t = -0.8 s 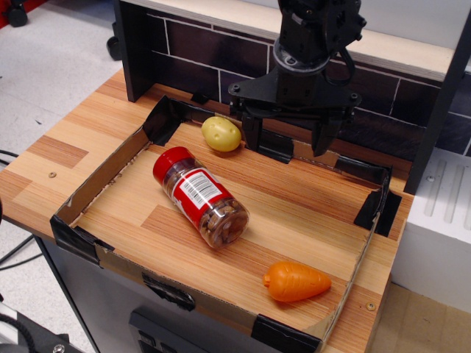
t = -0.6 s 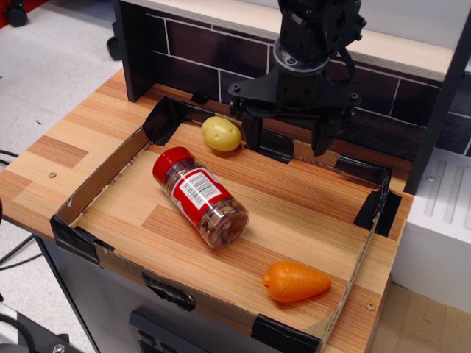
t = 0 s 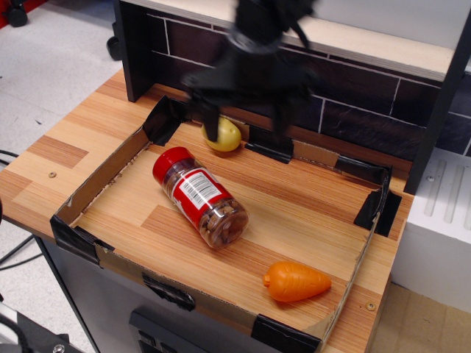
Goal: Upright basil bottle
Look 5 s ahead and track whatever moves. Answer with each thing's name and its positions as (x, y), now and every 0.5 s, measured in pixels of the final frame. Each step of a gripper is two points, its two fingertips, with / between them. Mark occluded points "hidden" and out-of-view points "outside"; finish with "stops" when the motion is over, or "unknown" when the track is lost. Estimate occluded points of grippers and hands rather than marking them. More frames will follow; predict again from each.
red-capped basil bottle: (201, 198) (200, 198) (199, 198) (199, 198) (199, 199) (197, 202) (194, 191) (188, 157) (170, 150) (164, 149) (164, 149)
black robot gripper: (211, 141)/(279, 140) (158, 129)/(222, 116) (136, 139)/(193, 121) (141, 158)/(197, 141) (146, 176)/(202, 160) (147, 186)/(202, 170) (145, 170)/(202, 156) (143, 126)/(203, 116) (131, 118)/(192, 113) (128, 116)/(190, 112) (127, 103)/(194, 100)

